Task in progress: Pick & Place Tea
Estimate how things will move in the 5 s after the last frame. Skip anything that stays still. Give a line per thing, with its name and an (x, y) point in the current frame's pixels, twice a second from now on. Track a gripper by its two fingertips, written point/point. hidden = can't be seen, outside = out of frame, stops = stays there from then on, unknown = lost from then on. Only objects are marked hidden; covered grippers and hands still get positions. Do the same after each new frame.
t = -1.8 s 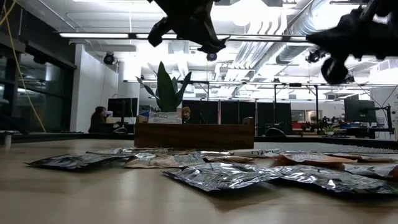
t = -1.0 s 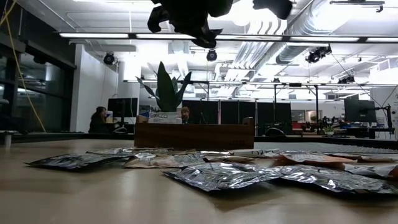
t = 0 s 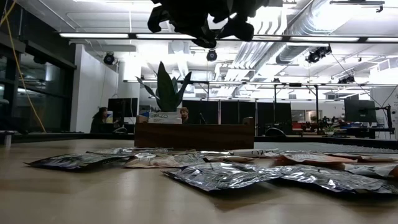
dark green tea packet: (206, 37) (207, 38) (209, 42) (211, 47) (207, 67) (203, 89) (199, 110) (195, 115) (196, 128) hidden hidden
robot's left gripper: (209, 25)/(209, 25) (209, 25)/(209, 25) (208, 27)/(213, 26) (175, 31)/(191, 30) (131, 23)/(146, 24) (121, 36)/(136, 30) (125, 55)/(138, 44) (126, 55)/(138, 44) (125, 55)/(138, 45) (124, 59)/(135, 48) (116, 82)/(123, 65)
robot's right gripper: (213, 21)/(214, 36) (214, 33)/(214, 37) (216, 36)/(216, 36) (219, 41)/(219, 41) (216, 62)/(216, 62) (208, 82)/(208, 82) (206, 105)/(206, 105) (201, 105)/(200, 105) (200, 104)/(199, 106) (202, 73)/(201, 78) (200, 57)/(199, 64)

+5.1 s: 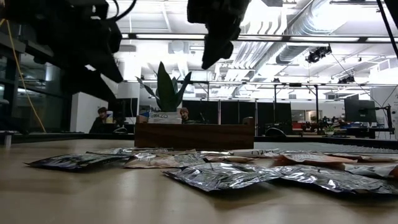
shiny green foil tea packet: (221, 176) (221, 176) (221, 176) (221, 176) (221, 176) (221, 176) (220, 176) (220, 173) (228, 171) (227, 174) (221, 176)
robot's left gripper: (112, 81)/(119, 59) (59, 84)/(55, 54) (46, 113)/(52, 81) (39, 136)/(50, 109) (39, 139)/(58, 112) (42, 146)/(67, 120) (41, 149)/(66, 124) (43, 149)/(68, 124) (49, 145)/(74, 117) (48, 146)/(74, 118) (44, 147)/(70, 119)
robot's right gripper: (204, 58)/(203, 66) (215, 47)/(214, 57) (191, 10)/(197, 36) outside/(191, 10) (152, 46)/(168, 74) (154, 64)/(171, 91) (129, 89)/(147, 116) (88, 123)/(110, 150) (112, 146)/(133, 167) (117, 151)/(138, 171) (118, 153)/(139, 172)

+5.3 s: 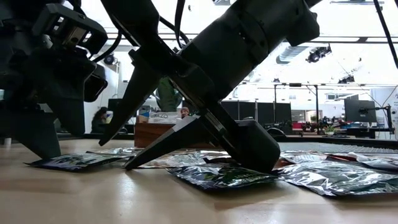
dark green tea packet: (78, 161) (78, 161) (78, 161) (78, 162) (78, 162) (79, 162) (81, 160) (82, 156) (73, 157) (107, 110) (198, 70)
shiny green foil tea packet: (338, 178) (338, 177) (337, 177) (337, 176) (336, 175) (334, 174) (332, 173) (330, 172) (320, 169) (314, 172) (314, 172)
robot's left gripper: (42, 147)/(68, 119) (42, 145)/(68, 116) (40, 144)/(66, 114) (43, 144)/(68, 114) (42, 142)/(66, 111) (44, 138)/(68, 104) (44, 138)/(69, 104) (46, 137)/(71, 103) (52, 133)/(71, 97) (74, 95)/(88, 55) (81, 75)/(92, 40)
robot's right gripper: (118, 153)/(139, 172) (116, 150)/(137, 169) (115, 147)/(135, 166) (114, 145)/(134, 164) (114, 145)/(134, 165) (113, 142)/(133, 162) (114, 142)/(134, 161) (119, 146)/(126, 153) (115, 141)/(115, 141) (134, 87)/(134, 87) (211, 50)/(211, 50)

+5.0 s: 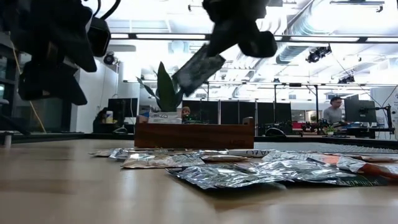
dark green tea packet: (198, 70) (203, 69) (208, 68) (203, 103) (201, 113) (200, 123) stops
robot's left gripper: (81, 75)/(92, 40) (83, 74)/(94, 39) (82, 74)/(93, 39) (83, 73)/(94, 37) (82, 73)/(94, 36) (82, 73)/(94, 36) (82, 72)/(94, 36) (86, 69)/(99, 32) (85, 98)/(104, 64) (81, 106)/(101, 74) (86, 132)/(113, 104)
robot's right gripper: (211, 50)/(211, 50) (220, 34)/(220, 34) (213, 59)/(213, 59) (206, 93)/(206, 93) (205, 104)/(205, 104) (204, 106)/(205, 108) (199, 95)/(201, 97) (195, 60)/(198, 64) (191, 57)/(194, 60) (173, 93)/(173, 93) (173, 116)/(173, 116)

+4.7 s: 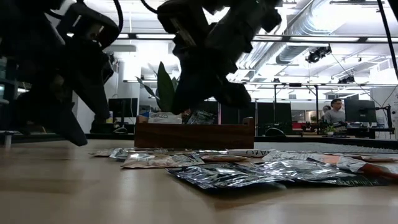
dark green tea packet: (142, 152) (142, 152) (142, 152) (142, 152) (142, 151) (141, 150) (147, 148) (154, 140) (164, 112) (179, 87) (192, 88)
peach tea packet: (163, 161) (163, 161) (163, 161) (163, 160) (167, 158) (173, 162) stops
robot's left gripper: (80, 119)/(104, 91) (88, 133)/(116, 107) (96, 133)/(124, 108) (96, 133)/(124, 108) (100, 141)/(129, 115) (107, 143)/(131, 121) (117, 132)/(118, 132) (124, 125)/(124, 125) (150, 60)/(150, 60) (161, 51)/(161, 51) (181, 68)/(181, 68)
robot's right gripper: (170, 104)/(170, 104) (174, 127)/(174, 127) (171, 136)/(171, 136) (170, 144)/(170, 144) (170, 148)/(170, 148) (166, 146)/(166, 146) (166, 146)/(166, 146) (162, 74)/(162, 74) (237, 11)/(237, 11) (289, 36)/(289, 36) (341, 58)/(341, 58)

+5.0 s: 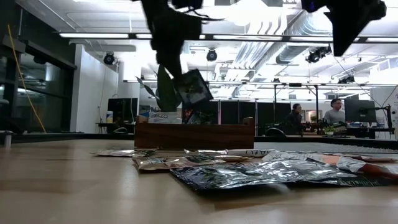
dark green tea packet: (192, 88) (203, 89) (199, 99) (196, 109) (193, 116) (195, 118) (194, 121) (194, 127) stops
robot's left gripper: (181, 68)/(181, 68) (191, 69)/(191, 69) (186, 79)/(186, 79) (186, 85)/(186, 85) (184, 95)/(184, 95) (184, 98)/(184, 98) (190, 98)/(189, 98) (187, 98)/(186, 98) (193, 89)/(193, 89) (257, 49)/(257, 49) (261, 48)/(261, 48)
robot's right gripper: (341, 58)/(341, 58) (356, 90)/(356, 90) (364, 99)/(364, 99) (363, 99)/(363, 99) (360, 97)/(360, 97) (357, 95)/(357, 95) (357, 95)/(357, 95) (355, 93)/(355, 93) (350, 78)/(350, 78) outside outside

